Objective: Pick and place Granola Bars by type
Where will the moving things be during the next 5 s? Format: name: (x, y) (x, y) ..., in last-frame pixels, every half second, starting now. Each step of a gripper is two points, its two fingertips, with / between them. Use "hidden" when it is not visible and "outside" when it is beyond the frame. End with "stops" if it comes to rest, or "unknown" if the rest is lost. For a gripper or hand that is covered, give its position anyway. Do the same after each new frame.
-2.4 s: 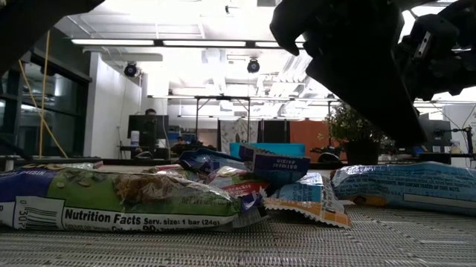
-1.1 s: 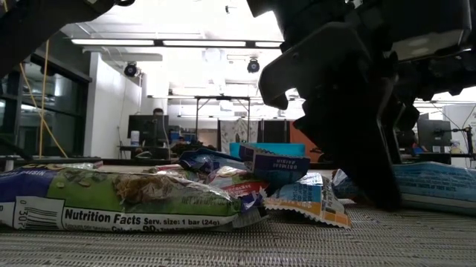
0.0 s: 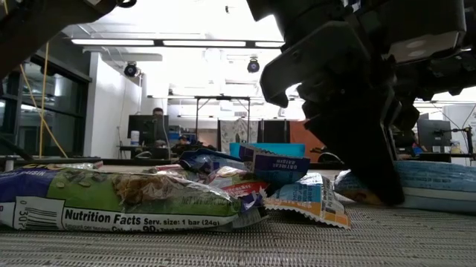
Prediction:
light blue granola bar: (419, 186) (413, 84) (256, 25) (184, 1) (88, 19) hidden hidden hidden hidden hidden hidden
robot's left gripper: (403, 199)/(401, 202) (374, 96)/(373, 94) (248, 35)/(245, 33) (176, 2)/outside outside outside outside outside outside outside outside

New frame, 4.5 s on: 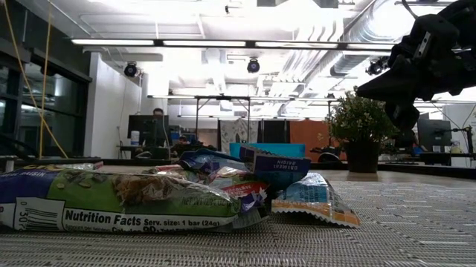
green and purple granola bar: (222, 166) (222, 166) (222, 166) (222, 166) (222, 166) (222, 166) (221, 166) (220, 165) (243, 138) (268, 80) (261, 78)
robot's left gripper: outside outside (306, 10)/outside (328, 93)/(358, 56) (236, 134)/(249, 128) (237, 141)/(250, 141) (234, 174)/(248, 178) (236, 175)/(244, 177) (252, 161)/(255, 161) (284, 68)/(285, 68) (267, 74)/(268, 75)

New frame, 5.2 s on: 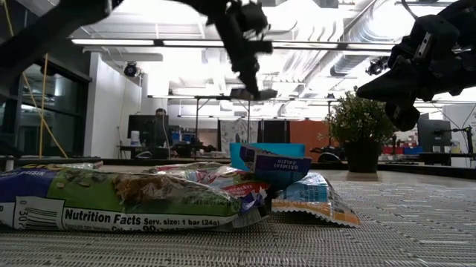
green and purple granola bar: (253, 94) (253, 129) (266, 130) hidden hidden hidden hidden hidden hidden hidden hidden
robot's left gripper: (259, 97)/(259, 97) (259, 130)/(257, 131) (273, 131)/(272, 132) (272, 130)/(270, 133) (270, 106)/(268, 109) (255, 71)/(257, 69) (220, 28)/(223, 25) outside outside outside (85, 9)/outside

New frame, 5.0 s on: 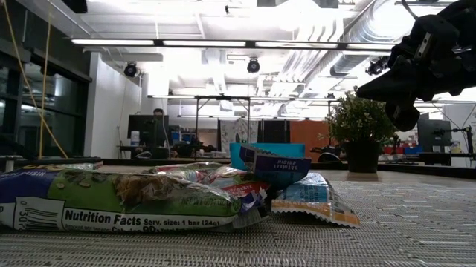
green and purple granola bar: (119, 200) (119, 200) (119, 200) (119, 200) (119, 200) (119, 200) (122, 199) (128, 198) (135, 197) hidden hidden
robot's left gripper: (85, 9)/outside (108, 39)/outside (131, 94)/(92, 64) (130, 149)/(83, 146) (133, 156)/(57, 153) (132, 198)/(18, 227) (140, 208)/(61, 241) (142, 216)/(92, 243) (132, 220)/(96, 238) (130, 146)/(101, 144) outside

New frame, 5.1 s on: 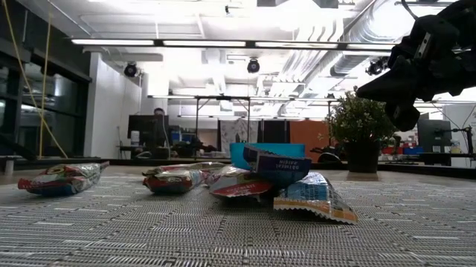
green and purple granola bar: hidden (269, 1) (267, 17) (253, 30) (247, 58) (252, 94) (261, 119) (269, 126) (269, 131) hidden hidden
robot's left gripper: outside outside (264, 22)/(264, 24) (252, 33)/(252, 35) (246, 64)/(246, 64) (254, 98)/(253, 99) (261, 123)/(260, 124) (271, 129)/(270, 131) (269, 134)/(269, 135) (267, 134)/(266, 136) (265, 91)/(264, 91)

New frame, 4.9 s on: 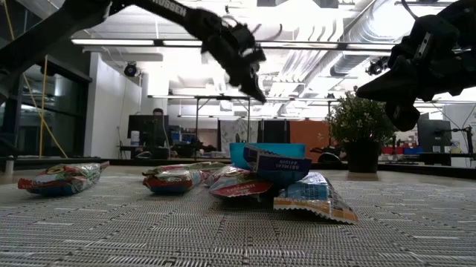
robot's left gripper: (267, 102)/(266, 103) (244, 52)/(243, 48) (213, 24)/(215, 18) outside (232, 53)/(246, 46) (285, 97)/(309, 88) (283, 108)/(308, 101) (276, 122)/(302, 118) (256, 150)/(283, 150) (256, 158)/(282, 159) (264, 173)/(291, 174)

